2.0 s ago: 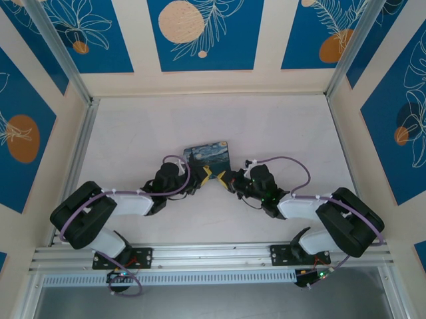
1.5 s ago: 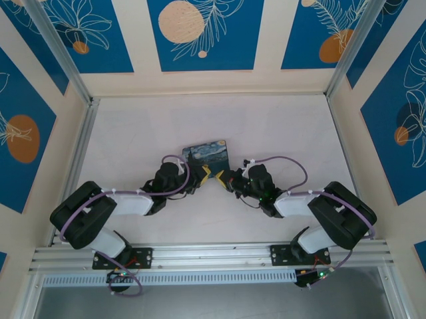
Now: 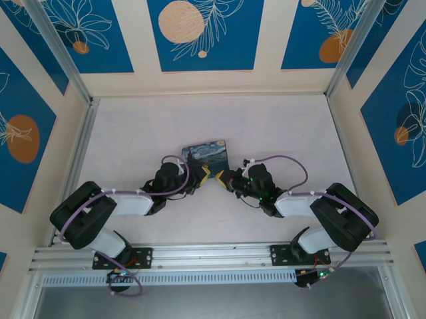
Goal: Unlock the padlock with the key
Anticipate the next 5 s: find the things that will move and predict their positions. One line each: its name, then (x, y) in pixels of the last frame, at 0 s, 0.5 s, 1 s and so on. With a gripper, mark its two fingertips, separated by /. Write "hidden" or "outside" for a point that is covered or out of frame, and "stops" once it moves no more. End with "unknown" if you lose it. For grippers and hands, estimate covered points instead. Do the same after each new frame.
small blue padlock: (206, 173) (207, 164) (206, 163) (206, 162) (206, 161) (206, 161) (205, 161) (203, 165) (204, 173) (205, 178) (209, 179)
small silver key: (214, 175) (214, 167) (213, 167) (213, 166) (214, 165) (214, 164) (212, 164) (210, 168) (209, 177) (211, 182) (214, 185)
robot's left gripper: (208, 173)/(208, 172) (209, 166)/(209, 165) (209, 166)/(209, 165) (209, 165)/(209, 164) (209, 163)/(209, 162) (210, 164)/(210, 163) (208, 163)/(208, 163) (206, 164)/(206, 163) (205, 176)/(205, 175) (204, 179)/(205, 179) (209, 179)/(210, 179)
robot's right gripper: (218, 175)/(218, 175) (218, 169)/(218, 169) (219, 166)/(219, 166) (217, 165)/(217, 166) (218, 163)/(218, 163) (218, 163)/(219, 163) (213, 163)/(213, 163) (211, 162)/(211, 162) (214, 164)/(217, 175) (222, 168)/(232, 174) (218, 191)/(229, 188)

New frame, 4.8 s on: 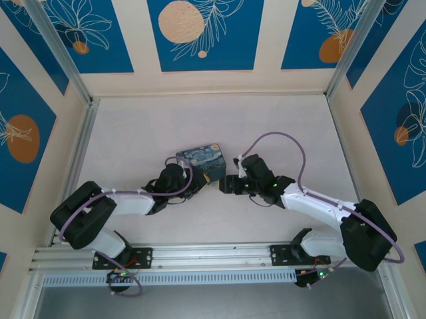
Starry Night tin box: (202, 164) (204, 165) (204, 164) (205, 164) (206, 164) (207, 165) (208, 165) stops
small blue padlock: (207, 179) (211, 179) (211, 179) (211, 179) (212, 180) (213, 180) stops
robot's left gripper: (207, 180)/(207, 180) (211, 180)/(211, 180) (211, 180)/(212, 180) (211, 180)/(211, 179) (213, 180)/(213, 180) (214, 181)/(215, 180) stops
robot's right gripper: (221, 183)/(232, 183) (218, 192)/(227, 187) (214, 187)/(222, 183) (217, 185)/(219, 184) (217, 183)/(225, 179) (218, 184)/(225, 180) (217, 186)/(225, 181) (218, 186)/(226, 181) (218, 190)/(225, 185) (218, 186)/(223, 183) (219, 185)/(220, 185)

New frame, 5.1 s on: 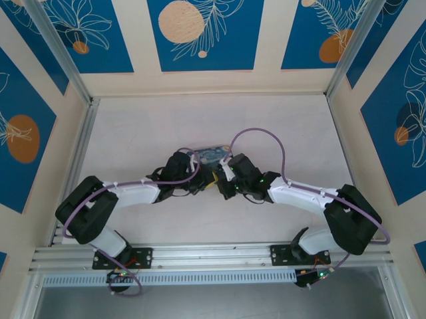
small silver key: (220, 185) (220, 191) (220, 192) stops
robot's left gripper: (216, 181)/(217, 180) (216, 182)/(216, 182) (212, 189)/(218, 187) (199, 181)/(212, 176) (189, 179)/(205, 172) (186, 175)/(203, 167) (185, 174)/(202, 165) (186, 174)/(202, 166) (185, 174)/(201, 165) (176, 171)/(195, 164) (174, 170)/(196, 166)
robot's right gripper: (219, 186)/(220, 185) (220, 186)/(227, 184) (224, 186)/(232, 186) (219, 192)/(228, 192) (214, 173)/(224, 174) (219, 185)/(227, 185) (216, 187)/(223, 186) (213, 185)/(218, 185) (214, 185)/(214, 185) (219, 186)/(219, 186) (223, 185)/(223, 185)

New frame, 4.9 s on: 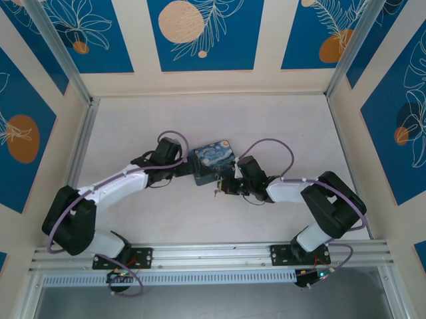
small blue padlock: (219, 183) (221, 182) (225, 179) (231, 175) (235, 175) stops
small silver key: (216, 192) (217, 191) (219, 188) (224, 182) (226, 179) stops
robot's left gripper: (173, 170)/(195, 165) (177, 172)/(199, 169) (180, 171)/(202, 168) (185, 170)/(206, 166) (185, 170)/(206, 166) (175, 169)/(198, 166) (168, 168)/(192, 165) (145, 161)/(170, 156) (115, 152)/(143, 151) (119, 162)/(143, 161) (128, 153)/(151, 155)
robot's right gripper: (222, 185)/(223, 185) (224, 185)/(224, 185) (227, 183)/(227, 183) (233, 173)/(234, 173) (246, 175)/(246, 175) (248, 182)/(248, 183) (228, 169)/(228, 169) (222, 158)/(233, 165) (266, 140)/(286, 151) (280, 149)/(303, 155) (274, 149)/(296, 152)

